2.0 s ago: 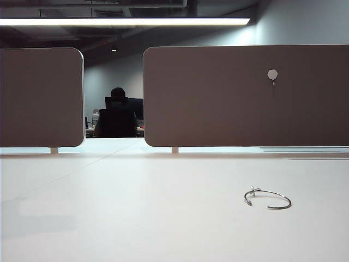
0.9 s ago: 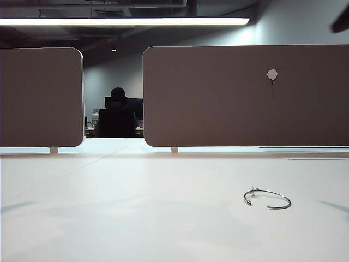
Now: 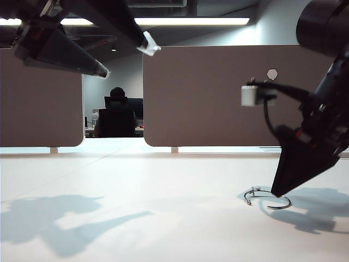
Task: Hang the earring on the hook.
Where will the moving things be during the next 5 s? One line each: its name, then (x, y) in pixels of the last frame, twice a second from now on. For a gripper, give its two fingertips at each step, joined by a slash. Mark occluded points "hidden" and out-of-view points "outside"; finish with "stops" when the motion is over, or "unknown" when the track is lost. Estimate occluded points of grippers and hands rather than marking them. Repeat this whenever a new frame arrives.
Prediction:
silver hoop earring: (268, 199) (268, 199) (264, 198) (236, 90) (276, 21) (272, 68) (271, 85) (275, 88) (276, 84) (275, 73) hidden
robot's left gripper: (110, 72)/(149, 44) (104, 83)/(142, 59) (103, 84)/(142, 61) (110, 30)/(150, 3) outside (140, 48)/(172, 37) (139, 47)/(172, 38) (138, 52)/(171, 43) stops
robot's right gripper: (276, 194)/(294, 179) (268, 202)/(284, 188) (270, 198)/(271, 198) (242, 79)/(244, 79) (287, 23)/(288, 22) (277, 65)/(278, 65) (275, 84)/(276, 83) (276, 86)/(277, 86) (275, 90)/(276, 89) (276, 70)/(277, 70) (295, 64)/(296, 64)

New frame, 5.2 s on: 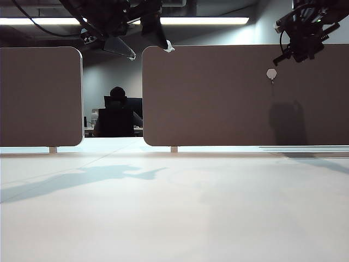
silver hoop earring: hidden (244, 69) (225, 112) (254, 150) (252, 159) (249, 161) (249, 161) (249, 157) (253, 143) (279, 71) (271, 76)
robot's left gripper: (136, 53)/(169, 46) (136, 42)/(168, 31) (119, 13)/outside (116, 26)/(151, 13) (115, 27)/(150, 14) (115, 27)/(149, 15) (115, 27)/(150, 15) (115, 27)/(149, 15) (115, 26)/(149, 15) (118, 6)/outside (128, 27)/(162, 18)
robot's right gripper: (303, 55)/(304, 55) (238, 82)/(239, 81) (232, 123)/(233, 123) (258, 160)/(259, 160) (251, 162)/(264, 151) (249, 128)/(263, 128) (252, 132)/(266, 133) (249, 162)/(261, 161) (252, 131)/(253, 131) (291, 72)/(292, 72) (277, 87)/(278, 87)

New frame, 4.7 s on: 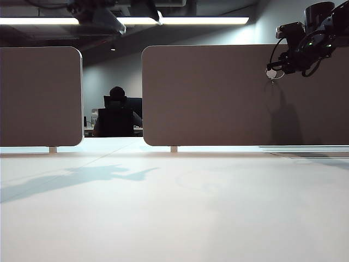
silver hoop earring: (275, 71) (268, 80) (276, 76) (274, 82) (272, 87) (270, 92) (271, 94) stops
robot's left gripper: (127, 25)/(160, 16) (128, 27)/(162, 18) (128, 27)/(162, 18) (128, 26)/(162, 17) (128, 28)/(162, 19) (128, 28)/(162, 19) (124, 16)/(158, 6) outside outside outside outside
robot's right gripper: (282, 69)/(283, 69) (270, 86)/(271, 85) (284, 76)/(285, 75) (280, 83)/(281, 83) (280, 86)/(281, 85) (276, 88)/(285, 85) (289, 76)/(294, 75) (269, 41)/(270, 41) outside (344, 10)/(346, 11) outside

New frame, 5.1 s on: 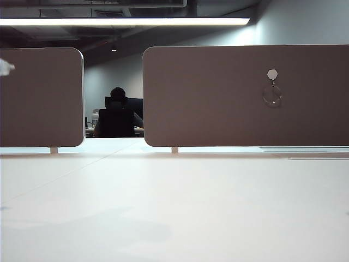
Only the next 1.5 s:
robot's left gripper: outside outside/(0, 97) outside outside

